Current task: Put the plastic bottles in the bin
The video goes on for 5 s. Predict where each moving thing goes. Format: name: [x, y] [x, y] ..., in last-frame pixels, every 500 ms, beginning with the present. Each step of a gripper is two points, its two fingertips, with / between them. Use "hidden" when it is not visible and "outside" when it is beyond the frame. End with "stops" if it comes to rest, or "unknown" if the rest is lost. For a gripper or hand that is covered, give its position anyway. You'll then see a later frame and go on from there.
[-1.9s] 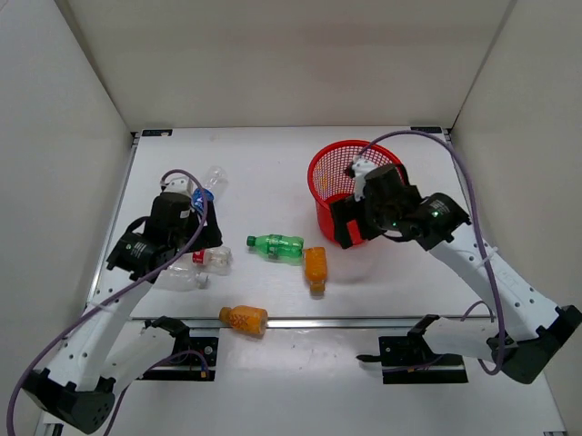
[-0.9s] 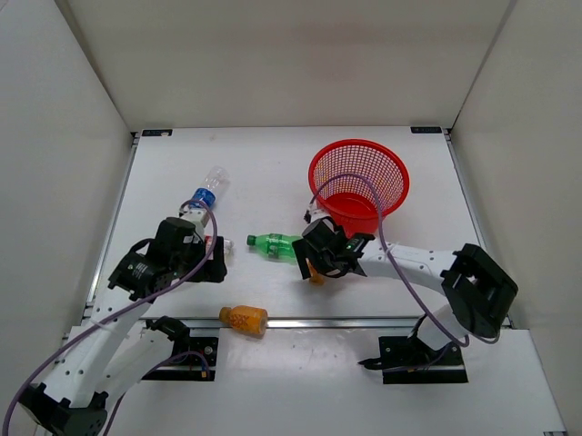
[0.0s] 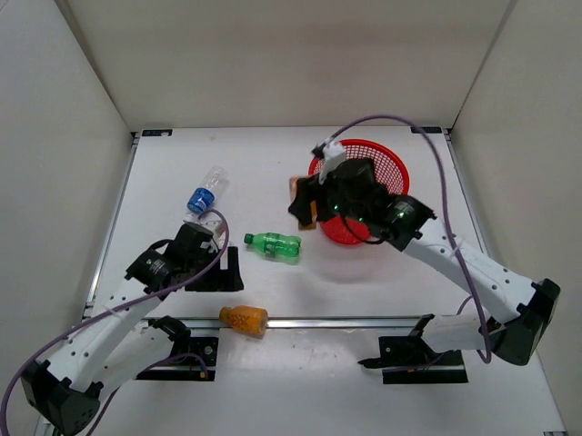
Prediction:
square orange juice bottle: [303, 203] [332, 201] [355, 202] [368, 205] [369, 205] [367, 204] hidden hidden [357, 202] [357, 202] hidden
green plastic bottle: [274, 244] [274, 244] [274, 247] [269, 256] [297, 189] [345, 171] [369, 203] hidden [370, 218] [370, 218] hidden
round orange juice bottle: [245, 319] [245, 319] [245, 319] [245, 319] [245, 319] [245, 319] [245, 319] [245, 319] [245, 319] [240, 318] [258, 254]
red mesh bin: [358, 188] [358, 188] [363, 188] [375, 186] stops
robot's left gripper: [212, 284]/[243, 284] [246, 230]/[274, 237] [269, 232]/[285, 248] [264, 248]/[281, 264] [263, 214]/[283, 220] [356, 121]/[382, 125] [353, 163]/[383, 168] [214, 197]/[246, 190] [166, 265]/[195, 246] [166, 281]/[191, 257] [177, 293]/[197, 267]
robot's right gripper: [295, 207]/[313, 198] [347, 177]/[374, 174] [355, 169]/[385, 163] [382, 185]/[413, 183] [410, 192]/[445, 195] [403, 211]/[440, 213] [393, 219]/[428, 217] [304, 263]/[325, 237] [244, 315]/[247, 283] [251, 325]/[253, 300] [251, 314]/[253, 293]

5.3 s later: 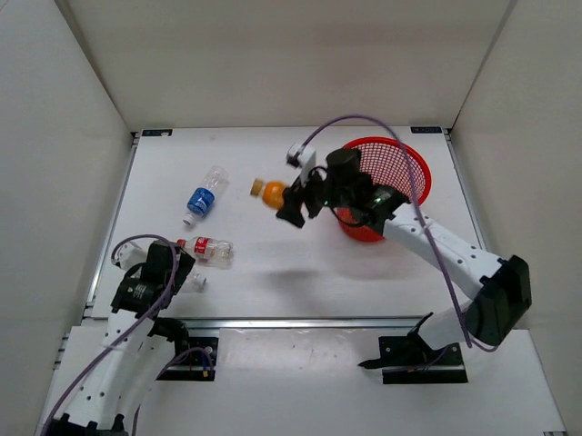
round orange juice bottle: [276, 194] [366, 148] [383, 177] [387, 198] [385, 200] [386, 200] [387, 201] hidden [388, 200] stops
clear unlabeled bottle: [168, 272] [168, 272] [169, 272] [169, 272] hidden [300, 160] [374, 166] [377, 179] stops
clear bottle with red label: [206, 248] [206, 248] [206, 248] [206, 248] [206, 248] [206, 248] [206, 248] [206, 248] [206, 248] [205, 248] [214, 238]
robot's left gripper: [169, 288]/[186, 259] [160, 282]/[173, 253] [161, 284]/[173, 257] [162, 273]/[171, 255] [159, 197]/[174, 179] [328, 119]/[350, 115] [358, 147]/[392, 149] [198, 217]/[229, 205] [154, 264]/[183, 243] [144, 271]/[174, 249] [145, 269]/[175, 247]
robot's right gripper: [279, 213]/[291, 196] [365, 159]/[386, 154] [376, 184]/[396, 183] [372, 179]/[402, 175] [415, 178]/[452, 179] [419, 216]/[456, 222] [387, 235]/[421, 233] [307, 245]/[328, 220] [229, 250]/[235, 222] [216, 262]/[221, 237] [221, 257]/[226, 243]

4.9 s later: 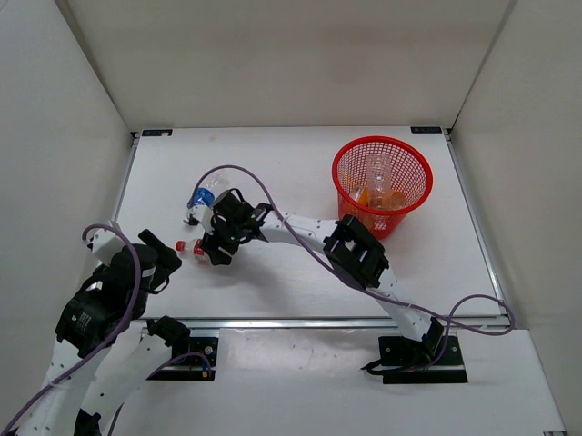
clear unlabeled bottle: [378, 180] [378, 180] [377, 181] [371, 182] [365, 184] stops
clear bottle with red label: [205, 249] [264, 203] [375, 172] [389, 171] [383, 176] stops
clear bottle with blue label: [206, 194] [206, 194] [206, 194] [206, 195] [207, 197] [216, 181] [302, 127] [354, 150] [368, 182] [386, 194] [393, 196]
robot's left gripper: [144, 272]/[173, 249] [159, 248]/[191, 231] [194, 205]/[222, 199] [185, 192]/[212, 189] [195, 195]/[220, 194] [206, 196]/[227, 193] [297, 122]/[322, 121] [352, 148]/[376, 146] [343, 162]/[373, 163] [304, 165]/[334, 166] [160, 229]/[192, 213]
robot's right gripper: [217, 259]/[221, 245] [267, 184]/[279, 170] [390, 175]/[407, 176] [391, 179]/[421, 182] [398, 164]/[430, 167] [417, 171]/[451, 176] [420, 191]/[456, 196] [427, 192]/[466, 199] [429, 193]/[467, 201] [422, 211]/[459, 219] [431, 232]/[465, 246]

